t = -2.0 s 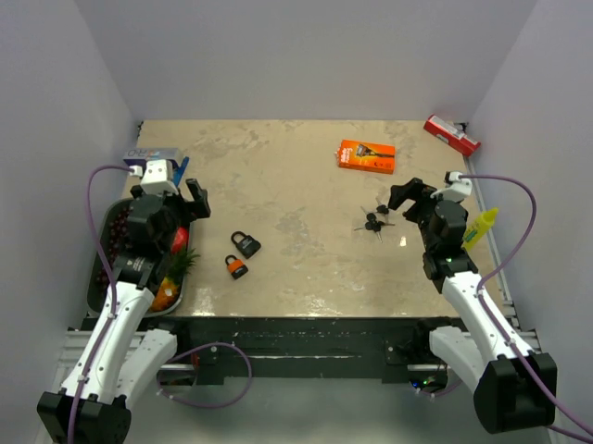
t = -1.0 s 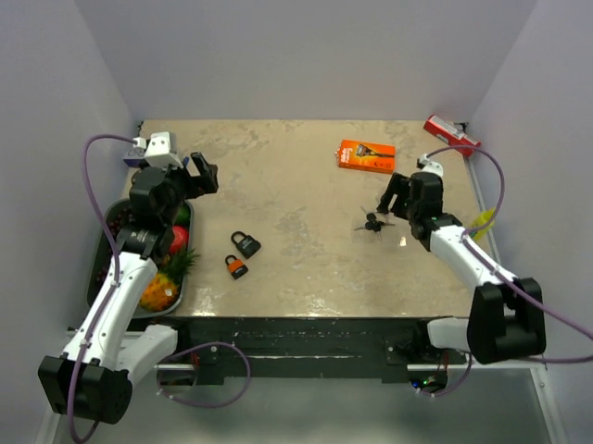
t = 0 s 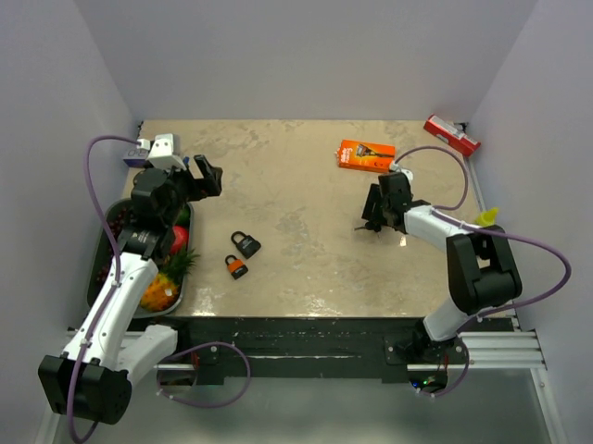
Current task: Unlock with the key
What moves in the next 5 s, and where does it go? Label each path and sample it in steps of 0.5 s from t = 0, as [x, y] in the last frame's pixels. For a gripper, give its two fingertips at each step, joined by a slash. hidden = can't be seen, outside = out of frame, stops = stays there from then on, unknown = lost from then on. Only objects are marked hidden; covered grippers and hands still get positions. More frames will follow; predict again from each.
bunch of black-headed keys: [373, 224] [369, 225] [366, 226] [365, 225] [364, 226] [360, 227] stops
robot's left gripper: [187, 171]/[220, 168] [188, 171]/[220, 169] [188, 171]/[220, 169] [188, 171]/[220, 169] [189, 171]/[221, 169] [191, 172]/[223, 170] [209, 173]/[239, 177] [218, 175]/[247, 180] stops
robot's right gripper: [368, 214]/[388, 219] [360, 219]/[379, 224] [355, 220]/[373, 224] [354, 210]/[372, 215] [361, 212]/[364, 212] [361, 212]/[361, 212] [358, 207]/[358, 207] [357, 219]/[365, 220] [360, 216]/[371, 219] [356, 219]/[368, 223] [353, 220]/[362, 223]

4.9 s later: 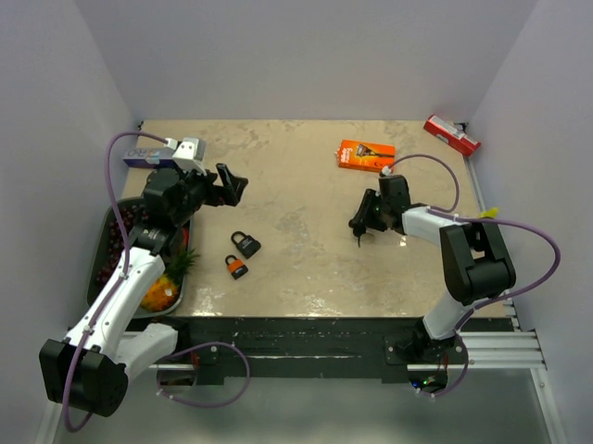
bunch of black-headed keys: [359, 228] [356, 229] [354, 228] [352, 228] [336, 224] [316, 232] [304, 235] [301, 237] [300, 235] [300, 239] [301, 242]
robot's left gripper: [217, 174]/[246, 179] [216, 174]/[245, 179] [215, 176]/[244, 180] [215, 176]/[244, 180] [244, 178]/[266, 190] [276, 197]/[286, 212] [287, 206]/[292, 223] [292, 214]/[293, 222] [294, 220]/[294, 221] [294, 222]/[294, 222] [294, 225]/[294, 225]
robot's right gripper: [354, 220]/[363, 223] [352, 220]/[359, 222] [352, 220]/[354, 221] [352, 217]/[353, 218] [344, 207]/[345, 207] [312, 217]/[312, 217] [299, 222]/[300, 221] [295, 223]/[295, 222] [295, 223]/[295, 223] [295, 225]/[295, 224] [299, 237]/[301, 229]

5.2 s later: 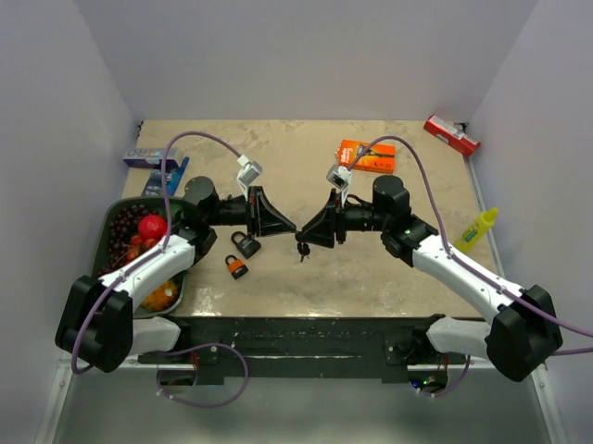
bunch of black-headed keys: [302, 243] [300, 244] [300, 246] [302, 234] [319, 224] [331, 219] [333, 220] stops
robot's left gripper: [295, 227]/[295, 227] [296, 229]/[296, 229] [296, 229]/[296, 229] [295, 220]/[298, 235] [279, 205]/[295, 218] [240, 219]/[266, 218] [232, 252]/[258, 246] [238, 249]/[263, 243] [230, 247]/[258, 242] [235, 234]/[263, 229] [232, 237]/[261, 233]
robot's right gripper: [299, 238]/[302, 230] [299, 238]/[300, 233] [299, 238]/[299, 238] [301, 227]/[301, 227] [323, 212]/[323, 212] [334, 212]/[334, 212] [334, 216]/[334, 216] stops

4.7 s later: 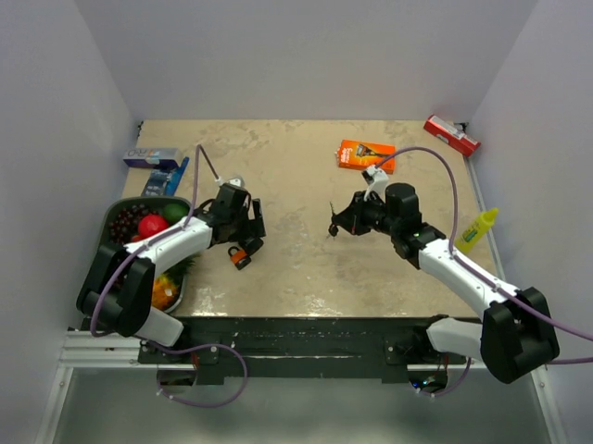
bunch of black-headed keys: [334, 224] [334, 224] [335, 224] [335, 224] [335, 224] [336, 226] [337, 226] [322, 228] [313, 231] [272, 242] [260, 246]
black padlock: [249, 241] [250, 241] [252, 239] [254, 239] [255, 239] [257, 238] [272, 230] [274, 194] [264, 195] [257, 202] [257, 203]
robot's left gripper: [234, 236]/[262, 232] [235, 240]/[263, 236] [246, 232]/[273, 228] [243, 238]/[271, 237] [239, 241]/[263, 243] [246, 240]/[265, 243] [268, 228]/[286, 229] [271, 194]/[281, 190] [259, 201]/[271, 194] [252, 209]/[265, 201] [251, 208]/[265, 200]
robot's right gripper: [334, 219]/[334, 219] [335, 218]/[335, 218] [336, 217]/[336, 217] [336, 217]/[336, 217] [336, 218]/[336, 218] [336, 220]/[336, 220] [341, 221]/[341, 221] [326, 222]/[326, 222] [316, 224]/[316, 224] [273, 237]/[273, 237] [261, 241]/[261, 241]

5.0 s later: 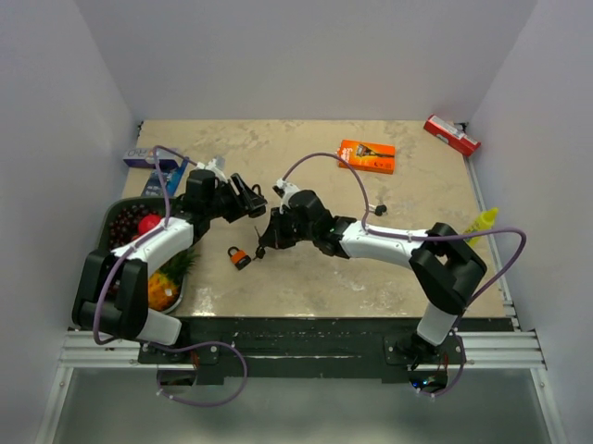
bunch of black-headed keys: [260, 246] [260, 237] [263, 235] [265, 233] [264, 233] [264, 232] [261, 231] [260, 230] [260, 228] stops
robot's right gripper: [261, 241]/[261, 241] [261, 231]/[261, 231] [263, 229]/[263, 229] [264, 230]/[264, 230] [263, 229]/[263, 229] [263, 228]/[263, 228] [262, 226]/[262, 226] [261, 224]/[261, 224] [261, 220]/[261, 220] stops

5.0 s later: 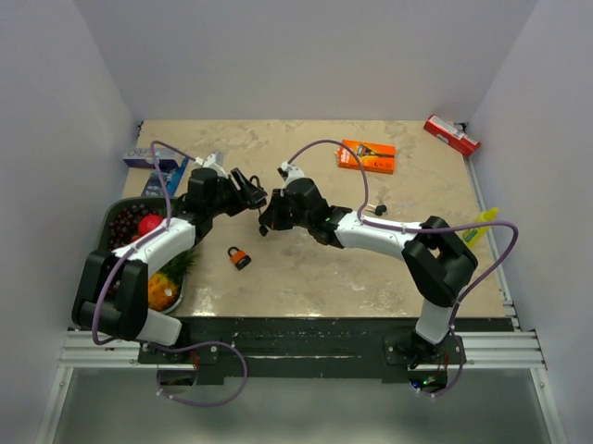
bunch of black-headed keys: [262, 224] [264, 224] [268, 223] [270, 222] [272, 220] [275, 219] [275, 218] [275, 215] stops
black padlock: [257, 193] [258, 193] [263, 192] [266, 190] [268, 189] [270, 187] [271, 186] [272, 183] [273, 180] [274, 178] [280, 188]
robot's left gripper: [252, 201]/[266, 194] [254, 201]/[268, 194] [258, 200]/[272, 194] [262, 198]/[276, 192] [264, 197]/[279, 191] [266, 196]/[280, 190] [266, 195]/[281, 190] [268, 190]/[283, 185] [269, 189]/[283, 184] [269, 187]/[284, 183] [274, 197]/[289, 193]
robot's right gripper: [263, 217]/[263, 217] [265, 217]/[265, 217] [268, 216]/[268, 216] [272, 214]/[272, 214] [274, 212]/[274, 212] [276, 211]/[276, 211] [277, 210]/[277, 210] [277, 205]/[277, 205] stops

